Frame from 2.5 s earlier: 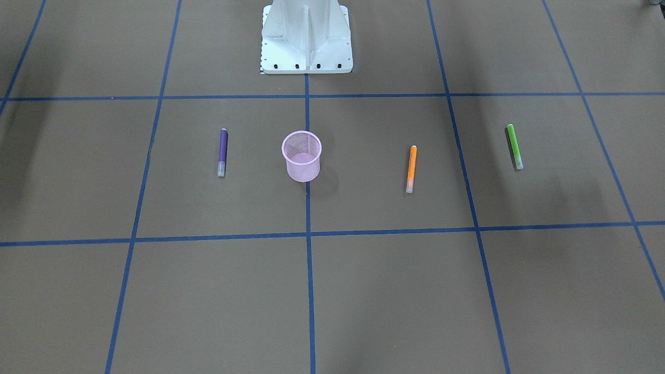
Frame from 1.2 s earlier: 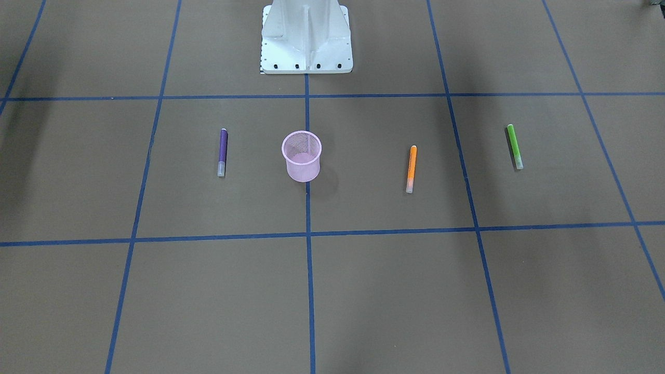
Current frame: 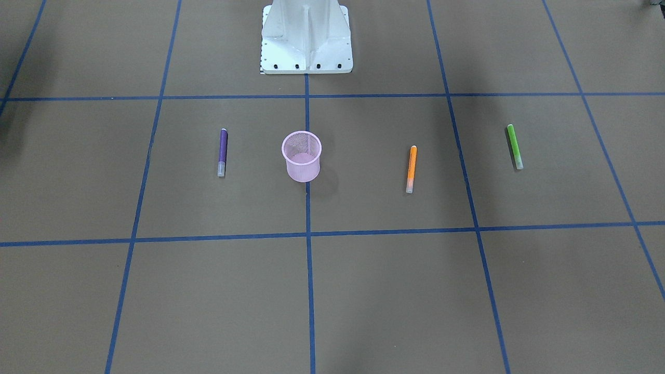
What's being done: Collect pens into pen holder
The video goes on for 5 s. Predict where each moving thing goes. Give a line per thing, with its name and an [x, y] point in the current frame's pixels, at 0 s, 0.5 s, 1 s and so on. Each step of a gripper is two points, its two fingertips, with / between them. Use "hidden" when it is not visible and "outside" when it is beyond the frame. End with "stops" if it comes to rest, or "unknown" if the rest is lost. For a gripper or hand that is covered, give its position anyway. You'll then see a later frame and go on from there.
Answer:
yellow pen: hidden hidden hidden hidden hidden hidden hidden hidden [152, 192] [207, 170] [265, 146]
robot's right gripper: outside outside outside outside outside outside outside [33, 213]/[25, 216] [153, 201]/[147, 206] [260, 169]/[253, 174] [298, 144]/[292, 149]

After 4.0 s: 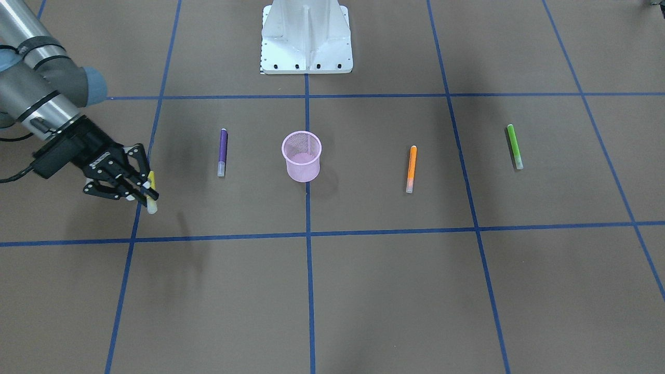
yellow pen: [152, 192] [209, 169] [267, 145] [294, 139] [298, 146] [303, 153] stops
robot's left gripper: outside outside outside outside outside outside outside [647, 151]/[609, 137] [592, 155]/[557, 149] [554, 158]/[520, 155] [536, 157]/[511, 154]
robot's right gripper: [157, 200]/[151, 205] [264, 167]/[257, 172] [298, 144]/[292, 149] [304, 147]/[298, 151] [310, 155]/[301, 160] [323, 139]/[288, 158] [319, 142]/[280, 163] [258, 168]/[215, 188] [141, 188]/[94, 203] [23, 195]/outside outside

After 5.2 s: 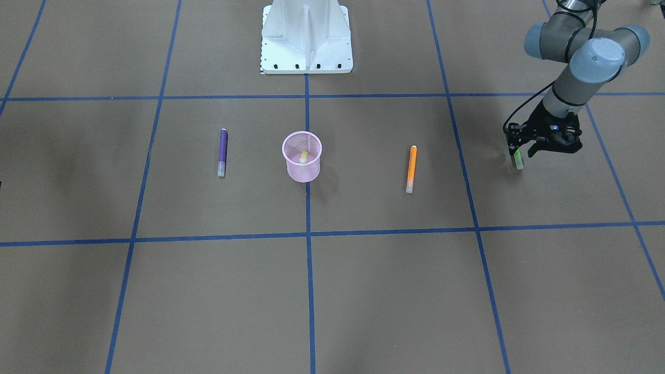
green pen: [514, 146] [514, 146] [514, 146] [513, 146] [513, 146] [492, 147] [436, 141] [364, 128] [313, 132] [308, 139] [298, 147]
robot's left gripper: [529, 156]/[511, 154] [526, 155]/[512, 154] [525, 155]/[511, 153] [524, 155]/[511, 154] [521, 156]/[514, 155] [503, 154]/[497, 152] [430, 154]/[424, 150] [352, 138]/[346, 132] [302, 140]/[297, 133] [298, 143]/[294, 137] [307, 154]/[287, 126]

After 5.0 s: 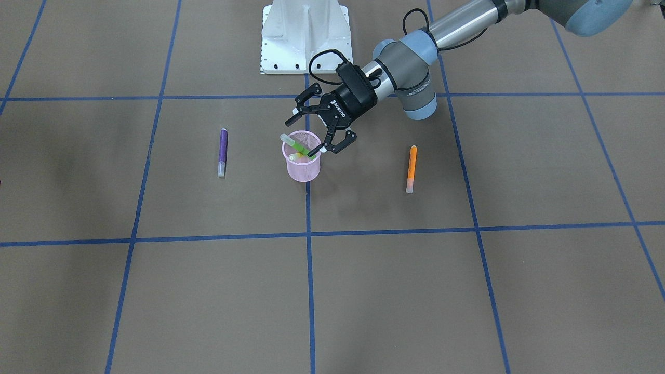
robot's left gripper: [306, 154]/[287, 129] [310, 152]/[285, 119] [351, 139]/[321, 110] [438, 127]/[399, 106] [520, 115]/[476, 99] [538, 107]/[493, 92] stops
robot's right gripper: outside [0, 188]/outside [43, 186]/outside [114, 175]/[68, 180] [171, 162]/[129, 164] [210, 159]/[171, 159] [230, 161]/[195, 160] [232, 158]/[207, 158] [228, 156]/[215, 157] stops

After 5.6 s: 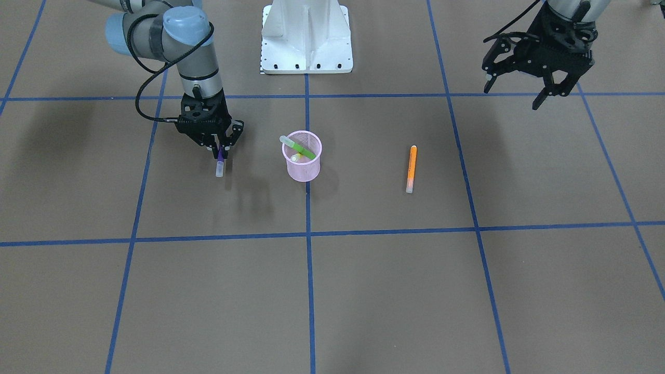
purple pen: [221, 153] [243, 152] [274, 146] [295, 144] [300, 147] [303, 153] [303, 157] stops
robot's left gripper: [532, 107]/[488, 91] [532, 108]/[487, 92] [532, 110]/[488, 95] [533, 113]/[489, 98] [532, 115]/[488, 101] [532, 116]/[488, 102] [528, 119]/[485, 105] [493, 133]/[453, 122] [452, 158]/[415, 151] [438, 176]/[405, 170] [416, 176]/[399, 172]
robot's right gripper: [225, 158]/[219, 158] [244, 163]/[236, 164] [284, 153]/[276, 154] [303, 152]/[295, 152] [308, 147]/[300, 148] [316, 142]/[294, 144] [324, 138]/[283, 143] [275, 172]/[232, 172] [194, 188]/[146, 193] [122, 191]/[71, 202] [111, 192]/[60, 203]

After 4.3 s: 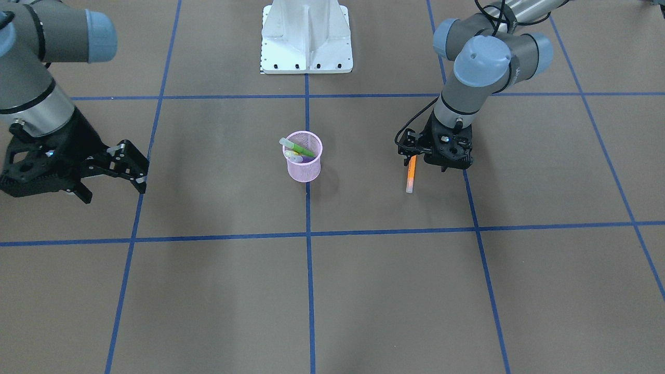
orange pen: [412, 169] [411, 169] [411, 169] [410, 169] [409, 169] [408, 168] [407, 168] [405, 167] [378, 156] [351, 145] [324, 131]
robot's left gripper: [442, 170]/[407, 164] [428, 178]/[400, 172] [412, 175]/[399, 172] [414, 176]/[401, 173] [413, 176]/[402, 174] [413, 177]/[403, 174] [412, 177]/[402, 175] [407, 176]/[401, 174] [381, 176]/[374, 173] [344, 154]/[339, 148] [312, 132]/[308, 126]
robot's right gripper: [145, 191]/[95, 200] [113, 192]/[62, 203] stops

